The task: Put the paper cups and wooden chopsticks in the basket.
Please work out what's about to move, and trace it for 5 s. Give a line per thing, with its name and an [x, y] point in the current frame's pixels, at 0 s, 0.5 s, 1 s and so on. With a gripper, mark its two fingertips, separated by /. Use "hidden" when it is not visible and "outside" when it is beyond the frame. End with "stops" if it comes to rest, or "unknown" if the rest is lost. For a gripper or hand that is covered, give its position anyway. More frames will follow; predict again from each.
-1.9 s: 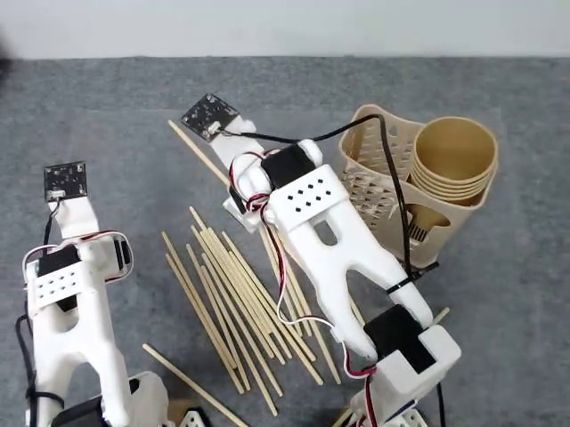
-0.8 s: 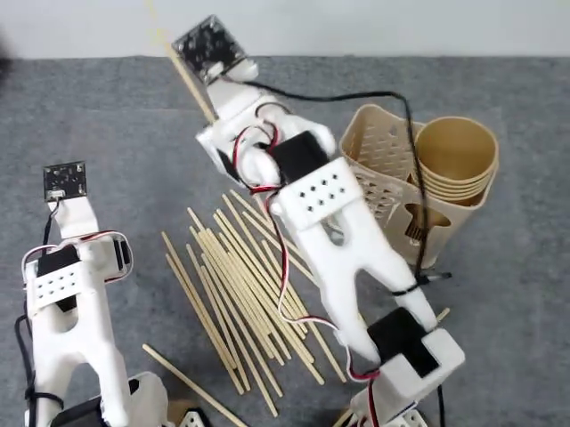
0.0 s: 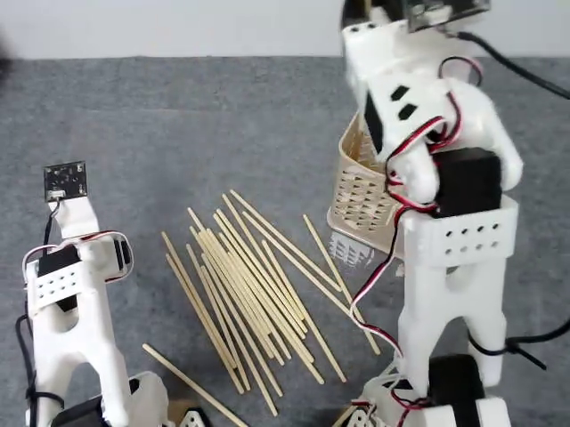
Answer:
wooden chopstick: [367, 36] [383, 76] [375, 120] [372, 142] [371, 151] stops
wooden chopstick: [366, 46] [382, 85] [375, 130] [371, 150] [369, 157] stops
wooden chopstick: [199, 300] [199, 300] [199, 300] [199, 300] [199, 300] [199, 300] [199, 300] [181, 289] [164, 278] [206, 180] [256, 79]
wooden chopstick: [205, 324] [205, 324] [205, 324] [205, 324] [205, 324] [205, 324] [202, 325] [187, 326] [173, 326] stops
wooden chopstick: [209, 398] [209, 398] [209, 398] [209, 398] [209, 398] [209, 398] [209, 398] [202, 399] [194, 401] stops
left gripper: [100, 260]/[109, 258] [101, 260]/[110, 258] [101, 260]/[110, 258] [117, 236]/[125, 236] [148, 233]/[158, 234] [157, 262]/[169, 262] [159, 270]/[185, 270] [159, 258]/[176, 258] [159, 246]/[167, 246] [202, 146]/[211, 146] [252, 45]/[261, 45]
right gripper: [358, 0]/[374, 0] [377, 24]/[392, 23] [373, 77]/[397, 78] [341, 158]/[359, 156] [331, 237]/[342, 232] [337, 257]/[346, 254] [337, 257]/[346, 254] [337, 259]/[347, 255] [338, 261]/[347, 257] [376, 264]/[386, 262] [410, 269]/[421, 268]

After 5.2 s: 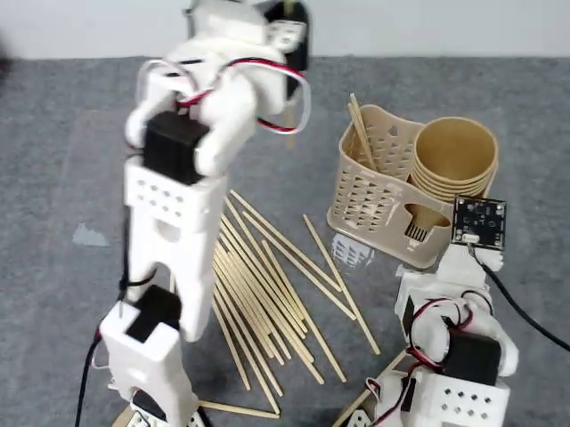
wooden chopstick: [289, 31] [344, 53] [366, 109] [376, 147] stops
wooden chopstick: [286, 240] [286, 240] [286, 240] [286, 240] [286, 240] [286, 240] [286, 240] [283, 241] [277, 241] [256, 238] [245, 262]
wooden chopstick: [298, 265] [298, 265] [298, 265] [298, 265] [298, 265] [298, 265] [298, 265] [295, 266] [289, 267] [273, 265] [267, 271]
wooden chopstick: [341, 284] [341, 284] [341, 284] [341, 284] [341, 284] hidden [341, 284] [342, 283] [344, 282] [350, 279] [363, 273]
left gripper: [283, 3]/[294, 3] [337, 22]/[348, 22] [326, 45]/[355, 43] [220, 41]/[262, 37] [105, 60]/[125, 57] [61, 125]/[74, 121] [72, 183]/[83, 179] [85, 211]/[96, 208] [96, 230]/[106, 228] [103, 244]/[113, 241] [105, 246]/[115, 243]
right gripper: [419, 273]/[428, 273] [419, 274]/[428, 274] [416, 273]/[426, 273] [384, 271]/[395, 270] [325, 265]/[340, 259] [280, 250]/[303, 237] [253, 231]/[280, 217] [245, 222]/[265, 211] [240, 212]/[250, 205] [230, 189]/[238, 184] [226, 175]/[234, 170]

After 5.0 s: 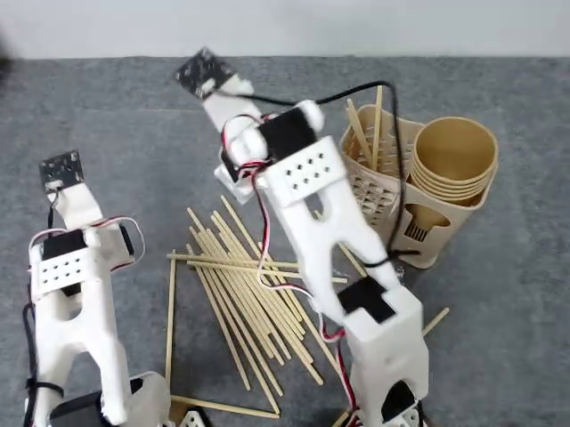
wooden chopstick: [245, 262] [243, 267] [243, 269] [245, 269] [243, 269] [254, 257] [261, 258] [258, 237] [249, 200] [256, 208] [266, 227]
wooden chopstick: [267, 271] [263, 294] [258, 327] [253, 367] [251, 401] stops
wooden chopstick: [262, 258] hidden hidden [262, 258] [262, 258] [260, 260] [258, 256] [254, 235] [248, 204] [303, 145] [372, 80]
wooden chopstick: [259, 271] [259, 271] [259, 271] [259, 271] [259, 271] [258, 268] [256, 262] [254, 240] [249, 208] [304, 149] [373, 85]
wooden chopstick: [301, 312] [301, 312] [301, 312] [301, 312] [301, 312] [301, 312] [305, 312] [309, 312] stops
left gripper: [105, 246]/[115, 243] [90, 251]/[100, 248] [77, 265]/[86, 262] [78, 269]/[88, 265] stops
right gripper: [226, 175]/[234, 170] [208, 250]/[216, 244] [214, 282]/[221, 276] [223, 318]/[232, 308] [237, 275]/[258, 261] [242, 265]/[258, 254] [242, 253]/[253, 245] [240, 233]/[251, 225] [239, 206]/[250, 198] [293, 129]/[306, 123] [361, 39]/[376, 37]

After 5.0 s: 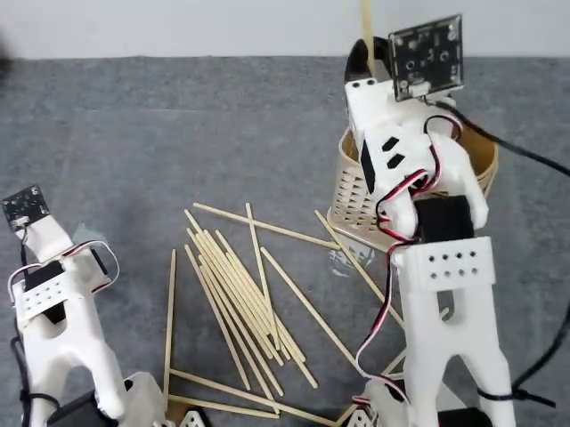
wooden chopstick: [169, 327] [169, 327] [169, 327] [169, 327] [169, 327] [170, 327] [173, 327] [185, 331] [184, 332] [137, 309] [96, 298]
wooden chopstick: [253, 398] [253, 398] [253, 398] [253, 398] [253, 398] [253, 398] [255, 398] [249, 419] stops
wooden chopstick: [372, 80] [375, 102] [382, 145] stops
wooden chopstick: [373, 85] [375, 107] [379, 145] stops
wooden chopstick: [218, 317] [218, 317] [218, 317] [218, 317] [218, 317] [218, 317] [219, 317] [190, 322] [190, 326] [157, 319] [140, 317]
left gripper: [79, 270]/[89, 267] [79, 270]/[89, 267] [92, 269]/[102, 265] [116, 270]/[142, 271] [141, 271]/[182, 277] [159, 276]/[209, 283] [167, 288]/[216, 288] [174, 290]/[185, 290] [172, 293]/[184, 293] [176, 267]/[186, 269] [147, 250]/[156, 252]
right gripper: [361, 39]/[376, 37] [367, 78]/[381, 77] [359, 105]/[378, 104] [347, 166]/[362, 164] [335, 227]/[347, 223] [328, 263]/[338, 259] [328, 263]/[338, 259] [328, 263]/[338, 259] [329, 256]/[339, 251] [332, 246]/[343, 242] [334, 246]/[346, 243]

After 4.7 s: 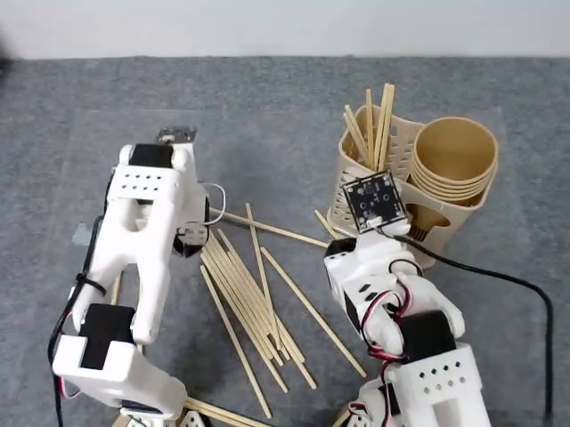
wooden chopstick: [114, 297] [84, 298] [84, 298] [85, 298] hidden hidden hidden [63, 303] [63, 303] [63, 303] hidden
wooden chopstick: [141, 315] [139, 318] [139, 318] [139, 318] [131, 315] [127, 313] [151, 249] [239, 119] [326, 44] [354, 133] [349, 148]
left gripper: [178, 254]/[187, 256] [126, 248]/[135, 250] [93, 267]/[132, 271] [82, 283]/[138, 291] [111, 288]/[148, 297] [147, 286]/[157, 290] [171, 220]/[181, 224] [243, 86]/[255, 89] [332, 4]/[346, 4] [362, 62]/[396, 72] [235, 95]/[272, 99]
right gripper: [334, 242]/[346, 238] [334, 249]/[346, 246] [334, 249]/[346, 246] [334, 249]/[346, 246] [334, 249]/[346, 246] [333, 249]/[345, 246] [336, 265]/[346, 262] [355, 279]/[365, 276] [362, 286]/[371, 283] [362, 286]/[371, 283] [353, 260]/[364, 256]

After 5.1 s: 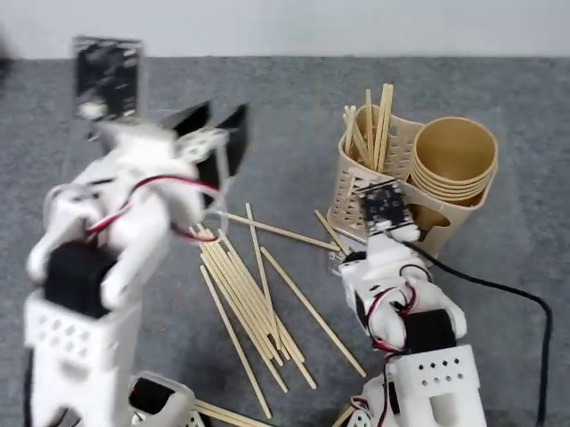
wooden chopstick: [266, 227] [266, 227] [266, 227] [266, 227] [266, 227] [262, 224] [258, 212] [260, 214] [263, 215] stops
wooden chopstick: [263, 276] [263, 276] [263, 276] [263, 276] [263, 276] [267, 273] [276, 241] [324, 157] [372, 73] [407, 22] [393, 83]
wooden chopstick: [313, 312] [313, 312] [313, 312] hidden hidden hidden [312, 292] [345, 195] [378, 98] [402, 40] [391, 101]
left gripper: [209, 101]/[247, 104] [123, 174]/[133, 175] [119, 218]/[127, 218] [123, 228]/[131, 228] [126, 238]/[134, 238] stops
right gripper: [351, 254]/[362, 251] [295, 269]/[305, 262] [252, 268]/[271, 256] [246, 264]/[270, 250] [244, 261]/[269, 246] [251, 253]/[261, 246] [257, 221]/[267, 215] [307, 136]/[320, 132] [357, 51]/[373, 50] [396, 0]/[414, 0] [386, 46]/[404, 46]

